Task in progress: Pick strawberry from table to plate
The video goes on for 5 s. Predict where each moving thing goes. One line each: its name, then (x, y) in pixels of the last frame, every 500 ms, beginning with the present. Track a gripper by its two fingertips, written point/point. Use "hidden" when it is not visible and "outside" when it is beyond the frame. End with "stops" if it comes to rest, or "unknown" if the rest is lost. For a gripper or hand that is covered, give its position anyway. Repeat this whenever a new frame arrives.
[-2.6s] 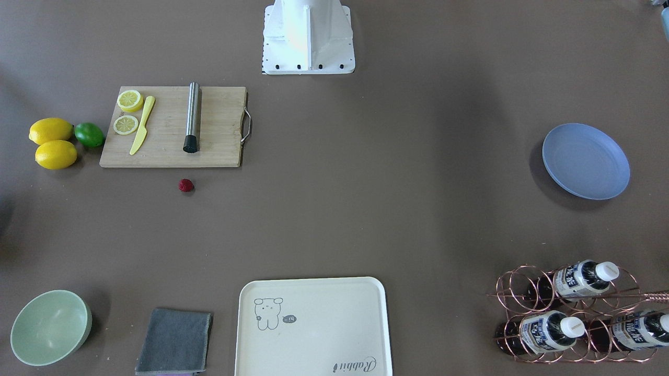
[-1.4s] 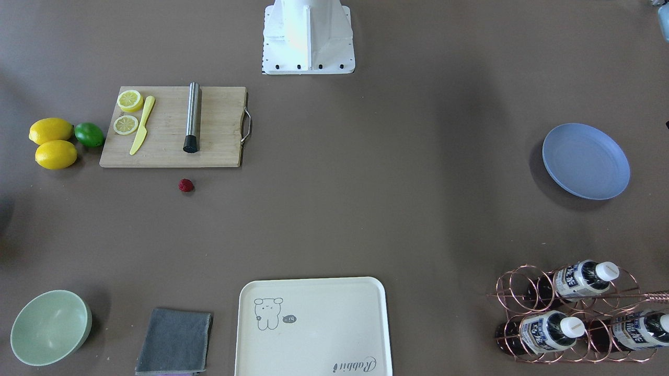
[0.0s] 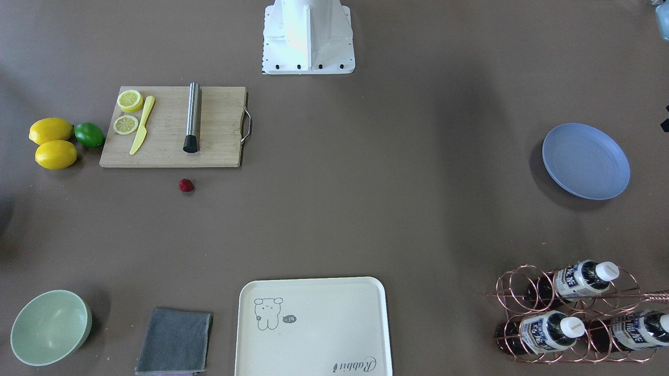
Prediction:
blue plate: (586, 161) (586, 161) (586, 161) (586, 161) (586, 161) (586, 161) (586, 161) (586, 161) (587, 162) (581, 163) (531, 160)
robot's left gripper: outside/(666, 129) outside/(658, 120) outside/(657, 122) outside/(657, 123) outside/(656, 133) (667, 161)/(634, 158) (648, 168)/(620, 165) (640, 168)/(619, 166) (631, 167)/(621, 166) (624, 167)/(622, 167) (601, 163)/(599, 162)

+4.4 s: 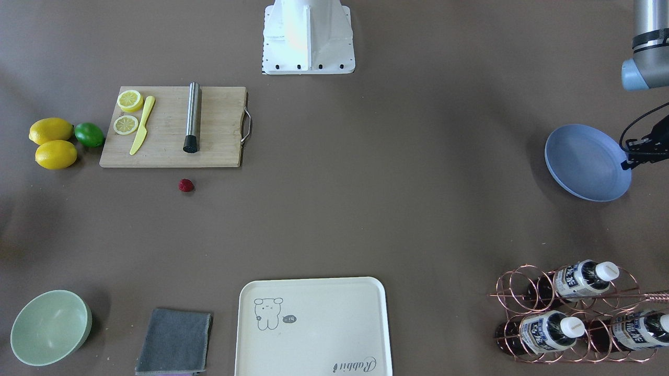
blue plate: (589, 163) (538, 160) (487, 157) (422, 156) (352, 154) (309, 154) (304, 155) stops
red strawberry: (186, 186) (186, 186) (186, 186) (186, 186) (186, 186) (186, 186) (186, 186) (186, 186) (188, 185) (209, 179) (253, 169)
robot's left gripper: (625, 167)/(623, 167) (605, 163)/(603, 163) (545, 157)/(543, 157) (438, 158)/(437, 158) (369, 150)/(368, 150) (347, 150)/(345, 150) (344, 151)/(341, 151) (355, 152)/(334, 151) (357, 154)/(335, 153) (364, 160)/(345, 159) (424, 179)/(400, 178)
robot's right gripper: outside outside (60, 171)/(14, 187) (114, 168)/(71, 184) (172, 175)/(131, 188) (194, 179)/(155, 191) (200, 183)/(162, 193) (200, 183)/(166, 193) (194, 186)/(176, 191) (209, 185)/(196, 189) (260, 172)/(247, 175)

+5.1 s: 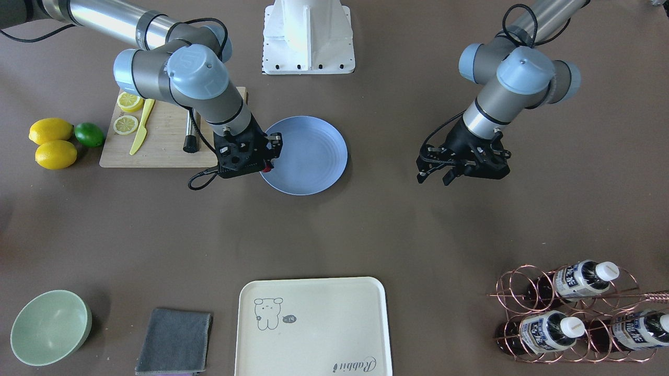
red strawberry: (266, 166) (288, 161) (293, 159) stops
robot's left gripper: (442, 183)/(418, 181) (504, 188)/(477, 183) (521, 188)/(492, 182) (524, 187)/(494, 182) (530, 187)/(498, 183) (600, 183)/(565, 178) outside/(647, 153) outside stops
robot's right gripper: (272, 168)/(260, 171) (297, 163)/(285, 165) (301, 159)/(290, 161) (308, 156)/(288, 160) (290, 160)/(253, 168) (148, 186)/(106, 197) outside outside outside stops

